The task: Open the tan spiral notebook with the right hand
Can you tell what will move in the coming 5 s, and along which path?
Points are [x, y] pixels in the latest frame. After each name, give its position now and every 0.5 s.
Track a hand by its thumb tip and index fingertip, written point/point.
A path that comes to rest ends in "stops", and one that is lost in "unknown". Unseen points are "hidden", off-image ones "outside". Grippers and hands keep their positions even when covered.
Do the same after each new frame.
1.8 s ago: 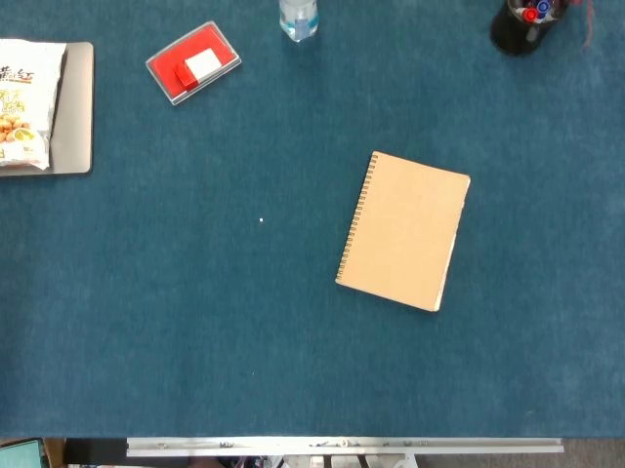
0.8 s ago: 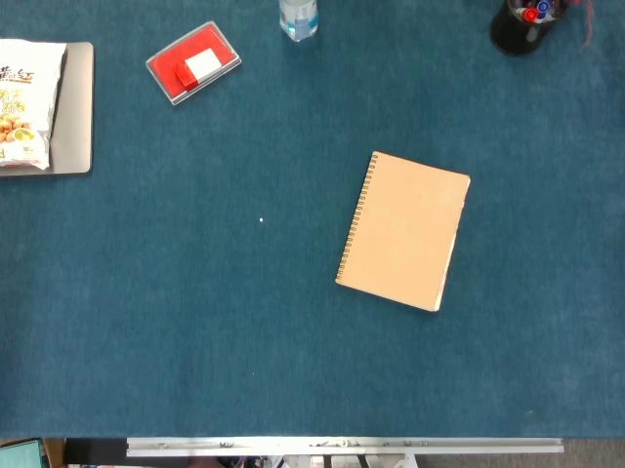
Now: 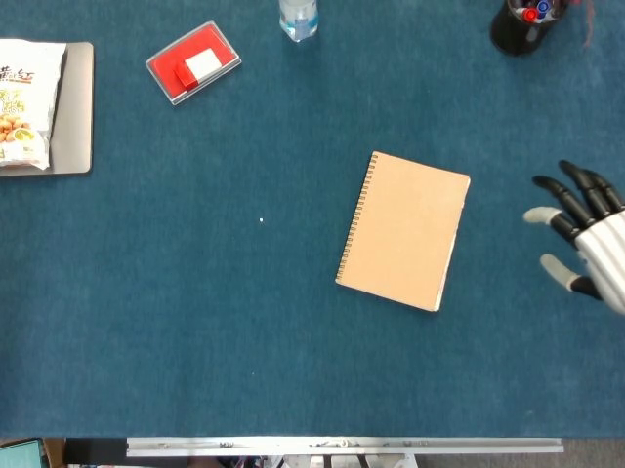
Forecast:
five-fingered robot hand: [544, 257]/[525, 216] [528, 264]/[501, 210] [505, 267]/[472, 208] [479, 268]/[444, 209] [464, 266]/[428, 209] [457, 264]/[421, 207] [451, 260]/[418, 202] [446, 256]/[416, 197] [441, 249]/[413, 192] [439, 244]/[413, 191] [441, 238]/[417, 197]

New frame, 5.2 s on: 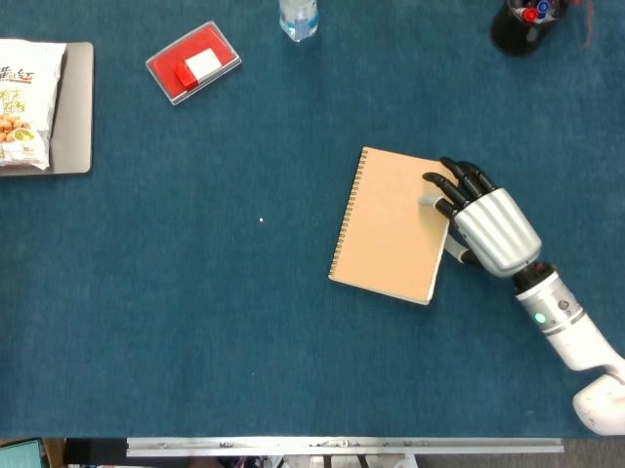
tan spiral notebook: [395, 224] [396, 224] [401, 226] [432, 236] [496, 268] [522, 287] [517, 278] [494, 260] [481, 257] stops
five-fingered robot hand: [442, 235]/[420, 201] [444, 227]/[429, 210] [446, 222]/[436, 213] [475, 224]/[464, 214] [523, 241]/[514, 233] [527, 244]/[518, 236] [508, 220]/[497, 211] [484, 211]/[452, 168] [473, 214]/[440, 148] [496, 234]/[465, 175] [590, 261]/[566, 190]

